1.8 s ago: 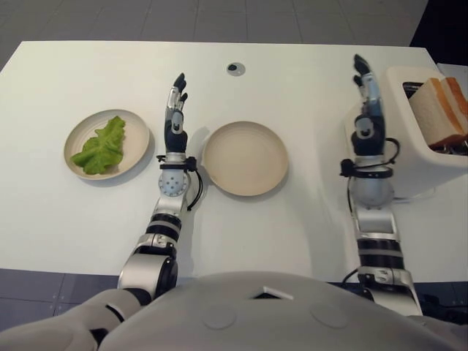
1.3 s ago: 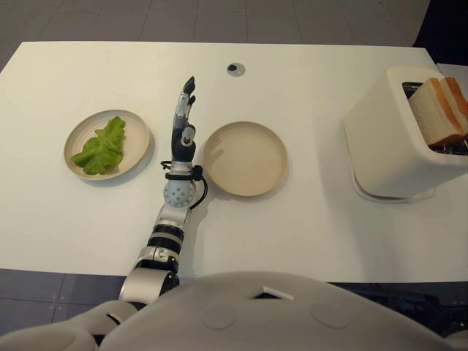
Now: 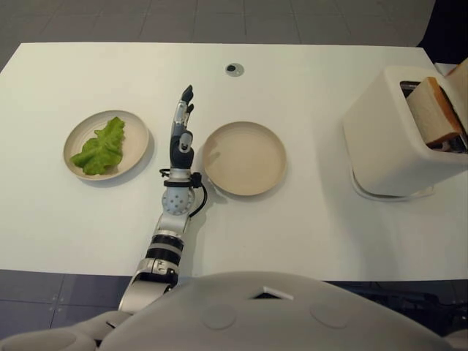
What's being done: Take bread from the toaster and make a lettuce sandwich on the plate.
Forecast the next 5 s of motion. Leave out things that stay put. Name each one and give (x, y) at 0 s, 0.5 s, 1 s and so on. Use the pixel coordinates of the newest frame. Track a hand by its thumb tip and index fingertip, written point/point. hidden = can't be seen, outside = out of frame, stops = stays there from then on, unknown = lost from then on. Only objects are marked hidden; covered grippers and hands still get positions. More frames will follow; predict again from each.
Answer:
white bread slice: (464, 94) (339, 137) (253, 170) (245, 157) (240, 157) (248, 158) (253, 159) (255, 159) (259, 158) (263, 156) (263, 156)
green lettuce leaf: (103, 148) (103, 148) (103, 148) (103, 148) (103, 148) (102, 147) (130, 144) (200, 139) (251, 140) (262, 147) (261, 148)
round beige plate: (246, 159) (248, 157) (239, 163) (240, 157) (246, 161) (250, 160) (254, 159) (257, 159) (261, 158) stops
round beige plate: (108, 144) (108, 144) (108, 144) (108, 144) (107, 144) (101, 144) stops
left robot hand: (186, 135)/(190, 86) (187, 131)/(190, 85) (193, 127)/(196, 85) (203, 126)/(208, 85) (201, 130)/(206, 89) (150, 139)/(142, 105) (147, 144)/(134, 118) (213, 144)/(210, 126) (262, 150)/(265, 137) (276, 169)/(280, 143) (272, 179)/(274, 135)
right robot hand: outside outside (264, 152)/(268, 140) (256, 142)/(259, 127) (251, 150)/(246, 123) (263, 159)/(254, 114) (281, 159)/(272, 111) (309, 142)/(305, 117) (335, 129)/(335, 120) (349, 124)/(349, 117) outside

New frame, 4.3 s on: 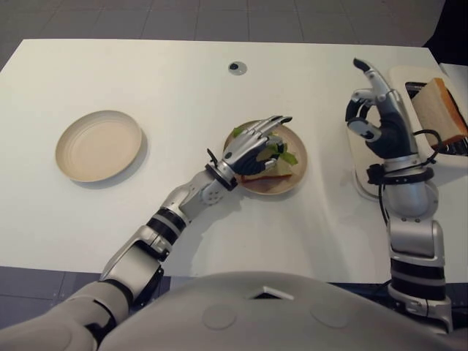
white bread slice: (263, 156) (263, 156) (263, 156) (263, 156) (263, 157) (264, 156) (265, 149) (267, 143) (264, 145) (257, 120) (257, 112)
white bread slice: (434, 114) (434, 114) (436, 112) (437, 110) (341, 134) (265, 151) (264, 144) (263, 137) (263, 141) (256, 116) (256, 109)
green lettuce leaf: (263, 146) (261, 148) (261, 148) (260, 148) (260, 147) (260, 146) (265, 139) (269, 133) (267, 136) (257, 113) (258, 105)
round beige plate: (265, 157) (265, 157) (265, 157) (265, 157) (265, 157) (265, 156) (267, 150) (268, 143) (266, 146) (257, 119) (258, 112)
left robot hand: (276, 160)/(280, 147) (276, 182)/(279, 138) (266, 175)/(266, 129) (255, 167)/(253, 120) (242, 162)/(239, 110) (235, 161)/(233, 107) (250, 175)/(257, 128) (265, 189)/(281, 150) (262, 196)/(272, 181) (262, 176)/(268, 163) (233, 150)/(236, 117)
right robot hand: (349, 124)/(349, 117) outside outside (438, 117)/(458, 105) (347, 126)/(356, 115) (278, 130)/(278, 116) (297, 116)/(299, 79) (315, 102)/(320, 43) (277, 197)/(268, 179) (271, 165)/(263, 153) (296, 144)/(291, 119)

